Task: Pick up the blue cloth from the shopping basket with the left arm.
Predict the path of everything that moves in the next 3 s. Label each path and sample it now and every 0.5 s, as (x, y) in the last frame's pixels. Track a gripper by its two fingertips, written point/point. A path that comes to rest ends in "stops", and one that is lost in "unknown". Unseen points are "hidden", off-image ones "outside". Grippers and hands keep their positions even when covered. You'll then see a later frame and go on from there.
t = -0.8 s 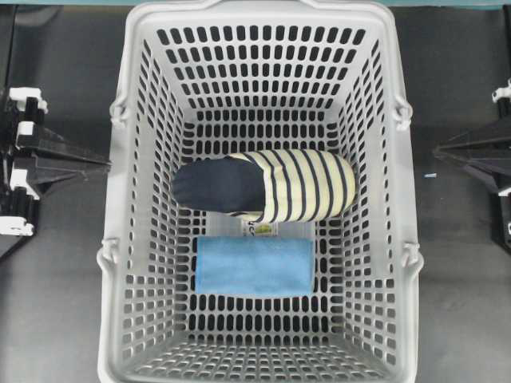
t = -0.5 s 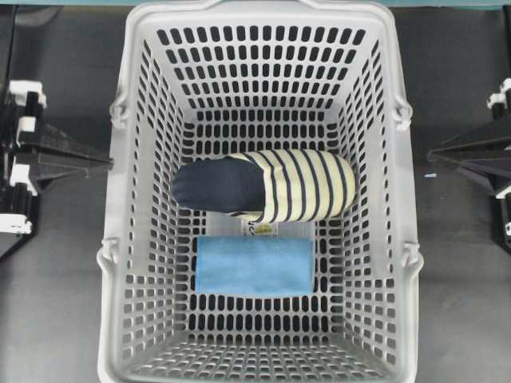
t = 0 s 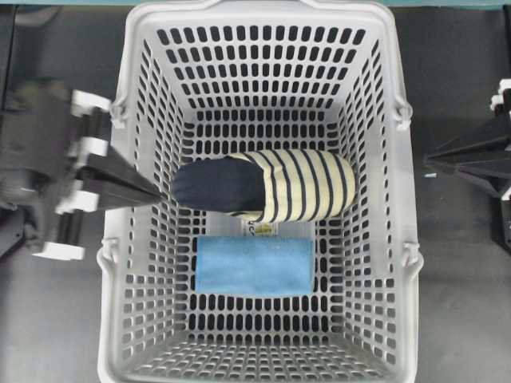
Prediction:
blue cloth: (254, 266) (254, 266) (254, 266) (254, 266) (250, 266) (246, 262) (248, 241)
left gripper: (166, 195)/(166, 199) (181, 166)/(173, 233) (215, 195)/(209, 265) (240, 221)/(235, 292) (235, 240)/(233, 285) (230, 251)/(228, 264) (218, 226)/(216, 238)
right gripper: (424, 158)/(424, 163) (425, 136)/(432, 183) stops

